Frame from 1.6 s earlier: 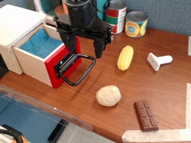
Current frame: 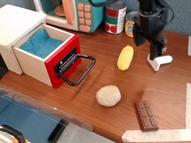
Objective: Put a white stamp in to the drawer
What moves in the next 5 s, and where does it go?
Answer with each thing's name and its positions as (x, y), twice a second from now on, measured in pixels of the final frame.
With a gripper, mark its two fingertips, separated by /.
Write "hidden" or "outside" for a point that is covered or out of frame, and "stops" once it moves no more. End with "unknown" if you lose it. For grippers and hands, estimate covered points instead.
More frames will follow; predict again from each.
white stamp: (158, 61) (158, 61) (158, 61) (158, 61) (158, 64) (140, 39) (103, 14) (68, 10) (56, 22) (43, 34) (42, 44)
black robot gripper: (138, 46)/(152, 59) (147, 47)/(163, 60) (154, 50)/(169, 62) (156, 56)/(168, 66) (159, 61)/(166, 67) (140, 36)/(149, 41) (99, 9)/(112, 10) (64, 6)/(76, 5) (51, 18)/(63, 18) (38, 31)/(50, 30) (34, 39)/(47, 38)

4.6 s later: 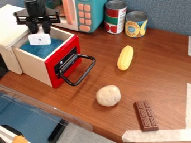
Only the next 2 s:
white stamp: (40, 36) (42, 46) (43, 49) stops
black robot gripper: (35, 33)/(47, 33) (33, 40)/(48, 40) (26, 35)/(44, 34) (17, 27)/(40, 26) (12, 22)/(37, 21)

